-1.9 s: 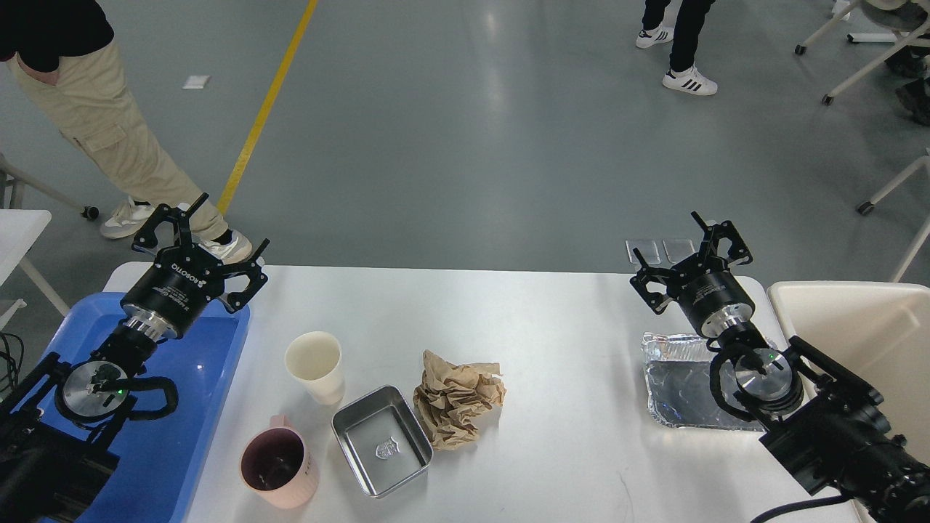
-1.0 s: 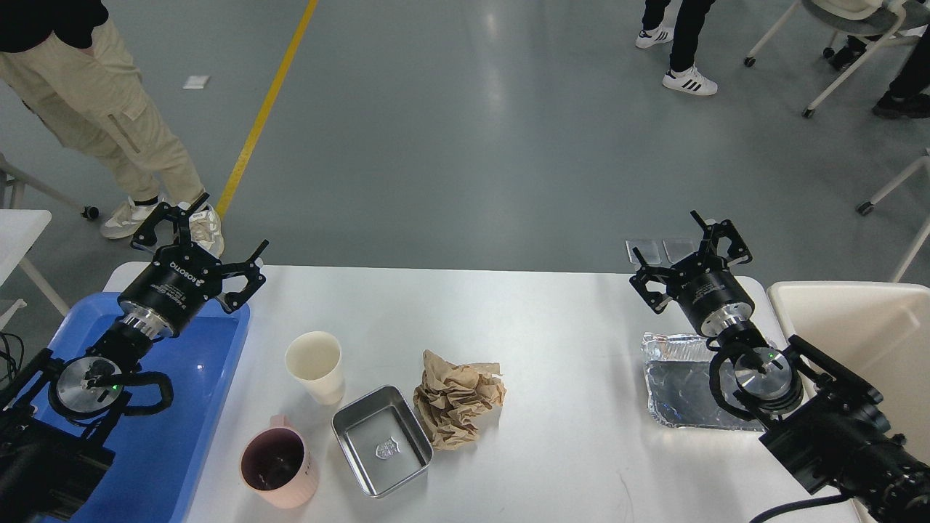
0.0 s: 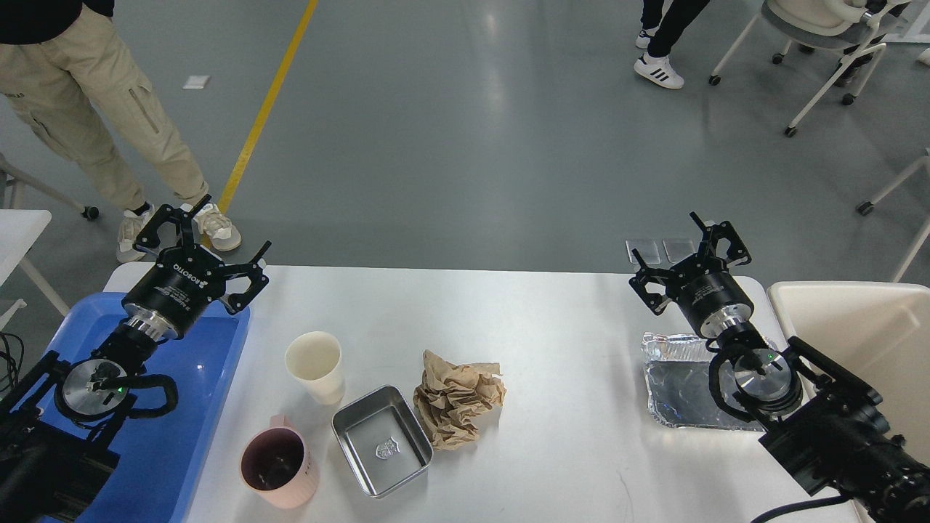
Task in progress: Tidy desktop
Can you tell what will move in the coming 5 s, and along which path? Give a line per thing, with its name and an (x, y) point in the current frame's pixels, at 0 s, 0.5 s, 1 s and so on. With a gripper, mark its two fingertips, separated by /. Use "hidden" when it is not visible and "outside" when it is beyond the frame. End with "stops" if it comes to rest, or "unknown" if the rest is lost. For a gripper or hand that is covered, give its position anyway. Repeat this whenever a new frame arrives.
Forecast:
robot's left gripper: (219, 200)/(270, 243) (146, 206)/(189, 260) outside outside outside outside outside (154, 286)/(98, 281) (263, 407)/(222, 375) (284, 452)/(249, 411) (266, 460)/(233, 417)
robot's right gripper: (687, 212)/(635, 245) (681, 215)/(630, 249) (653, 218)/(604, 252) (649, 220)/(600, 255) (661, 214)/(612, 250) (668, 212)/(618, 248) (661, 211)/(612, 247) (653, 207)/(604, 244) stops

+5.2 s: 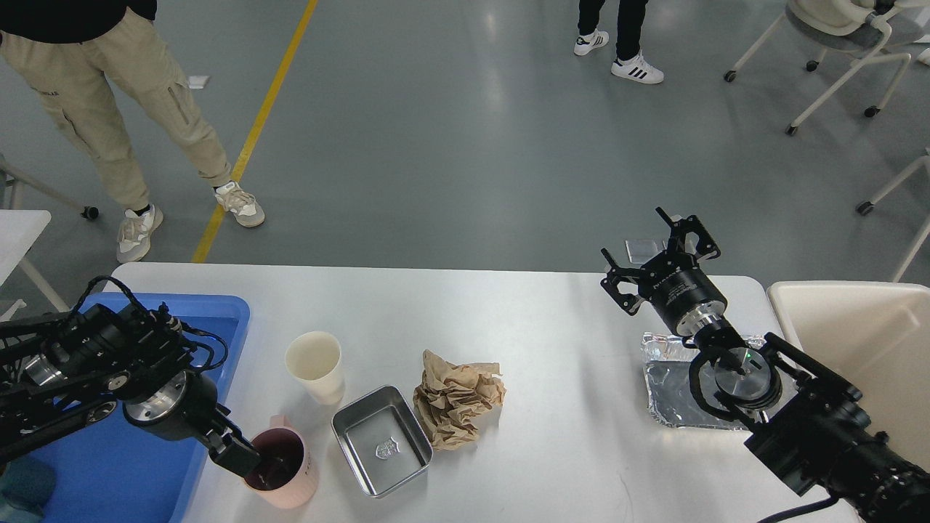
pink mug: (279, 465) (280, 465) (272, 477) (257, 477) (228, 443) (143, 383) (56, 411) (69, 440) (91, 470) (100, 485) (102, 485)
robot's left gripper: (266, 454)/(232, 412) (272, 458)/(247, 425) (258, 453)/(256, 450) (255, 463)/(255, 463) (226, 419)/(226, 419) (122, 356)/(121, 355) (12, 383)/(11, 382) (43, 421)/(42, 420) (77, 460)/(75, 458) (102, 471)/(73, 438) (156, 343)/(107, 328)

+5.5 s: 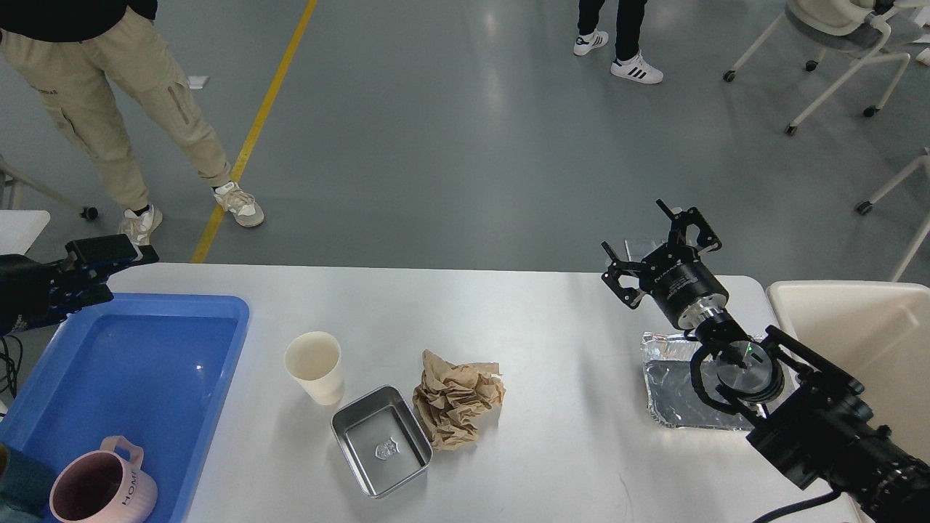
robot's left gripper: (152, 249)/(112, 287) (71, 235)/(47, 297) (1, 287)/outside (68, 307)/(40, 366) (162, 339)/(113, 349) (220, 387)/(175, 364) (303, 418)/(271, 378) (367, 416)/(340, 371) (392, 456)/(371, 405) (439, 469)/(418, 418) (444, 482)/(425, 431)
robot's right gripper: (653, 199)/(604, 238) (648, 200)/(600, 239) (646, 198)/(599, 238) (645, 198)/(598, 238) (645, 198)/(598, 238) (645, 197)/(598, 236) (645, 193)/(597, 233) (648, 187)/(600, 227) (649, 185)/(601, 225) stops

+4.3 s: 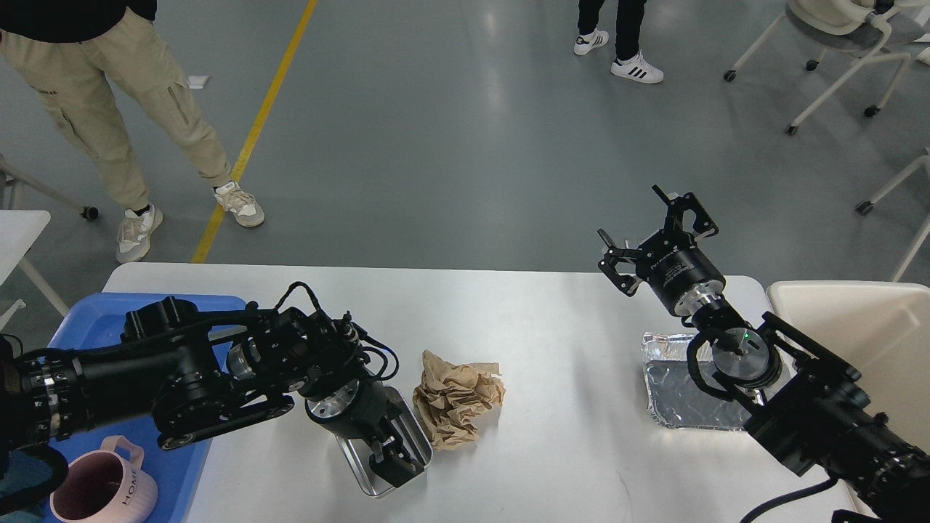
small steel tray: (382, 442) (382, 442) (385, 442) (386, 440) (385, 429) (395, 435) (428, 457) (434, 462) stops
crumpled brown paper: (458, 398) (458, 398) (458, 398) (458, 398) (458, 397) (465, 397) (480, 395) stops
robot's left gripper: (424, 465)/(404, 414) (446, 480)/(426, 429) (438, 489)/(420, 440) (423, 477)/(417, 459) (407, 473)/(407, 472) (417, 482)/(417, 481) (459, 497)/(459, 496) (449, 482)/(449, 481) (448, 434)/(424, 390) (324, 281)/(281, 277) (134, 193)/(87, 220)
robot's right gripper: (648, 184)/(600, 224) (648, 180)/(599, 220) (651, 181)/(602, 221) (652, 183)/(603, 223) (651, 183)/(602, 223) (651, 181)/(602, 221) (653, 181)/(604, 221) (652, 181)/(603, 221) (653, 189)/(604, 229) (660, 190)/(611, 230) (665, 193)/(616, 233)

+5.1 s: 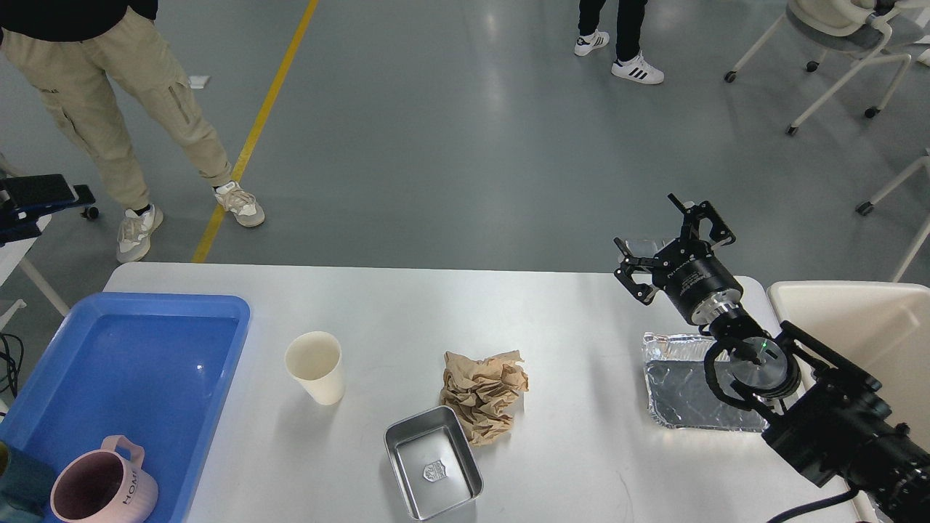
robot's left gripper: (98, 189)/(49, 219) outside (6, 171)/outside (46, 215)/(3, 258) (214, 258)/(164, 256) (363, 351)/(325, 313) (410, 423)/(390, 368) (400, 410)/(383, 357) (424, 424)/(407, 371) (430, 430)/(419, 394) (418, 429)/(417, 422)

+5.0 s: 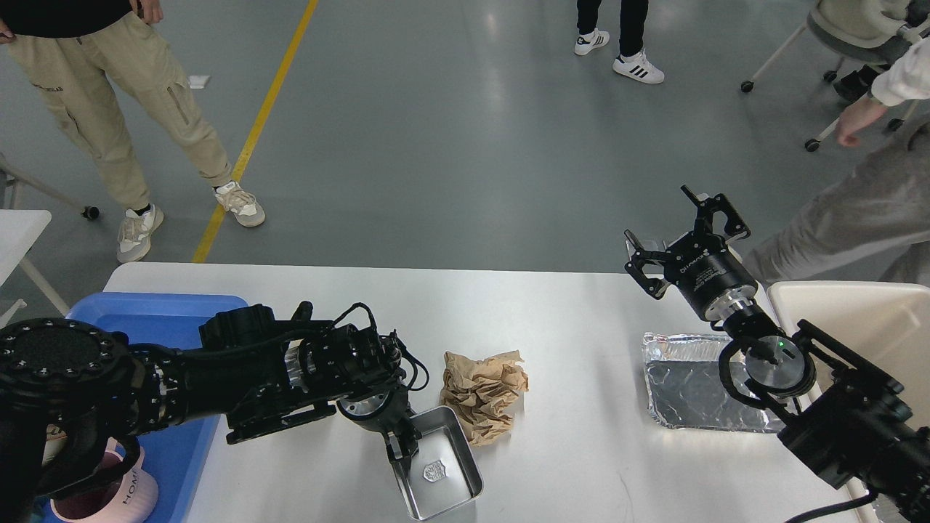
small steel tray: (434, 462) (419, 475) (457, 431) (448, 368) (310, 315) (171, 263) (107, 270) (115, 319) (92, 339) (129, 357) (155, 369)
crumpled brown paper: (482, 395) (482, 395) (501, 381) (509, 376) stops
robot's left gripper: (418, 429)/(417, 423) (409, 432)/(409, 432) (432, 395)/(432, 395) (470, 319)/(470, 319) (327, 217)/(327, 216) (144, 215)/(144, 215) (39, 271)/(37, 271) (99, 332)/(98, 332) (52, 344)/(51, 344) (92, 358)/(89, 358) (118, 356)/(79, 358)

